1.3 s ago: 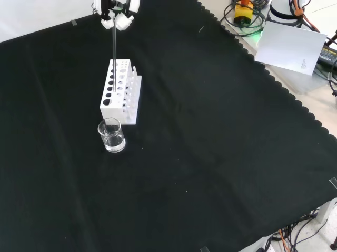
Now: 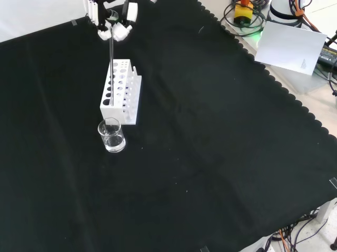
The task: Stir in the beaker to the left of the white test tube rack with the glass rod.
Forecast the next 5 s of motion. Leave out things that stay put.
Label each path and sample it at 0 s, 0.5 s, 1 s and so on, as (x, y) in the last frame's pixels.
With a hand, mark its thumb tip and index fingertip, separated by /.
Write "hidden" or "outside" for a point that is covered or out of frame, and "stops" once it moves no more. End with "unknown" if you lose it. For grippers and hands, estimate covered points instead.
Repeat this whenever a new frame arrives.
glass rod: (112, 66) (112, 77) (110, 86) (107, 92) (108, 98) (108, 103) (113, 106) (112, 112) (102, 115) (104, 107) (107, 110)
five-fingered robot hand: (116, 36)/(107, 36) (117, 46)/(108, 47) (113, 55)/(104, 56) (110, 62)/(101, 63) (109, 69)/(100, 71) (109, 75)/(101, 77) (114, 78)/(105, 80) (113, 85)/(105, 88) (101, 90)/(93, 93) (102, 79)/(94, 81) (106, 83)/(98, 86)

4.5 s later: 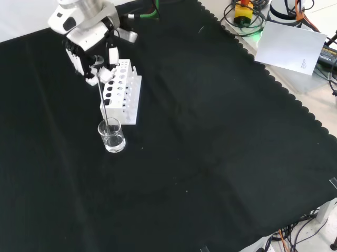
five-fingered robot hand: (102, 79)/(94, 81) (106, 83)/(98, 86) (108, 84)/(100, 87) (107, 81)/(99, 83) (104, 80)/(96, 83) (101, 83)/(93, 86) (97, 86)/(89, 89) (104, 80)/(96, 82) (109, 78)/(101, 81) (108, 82)/(100, 85) (109, 77)/(101, 80)

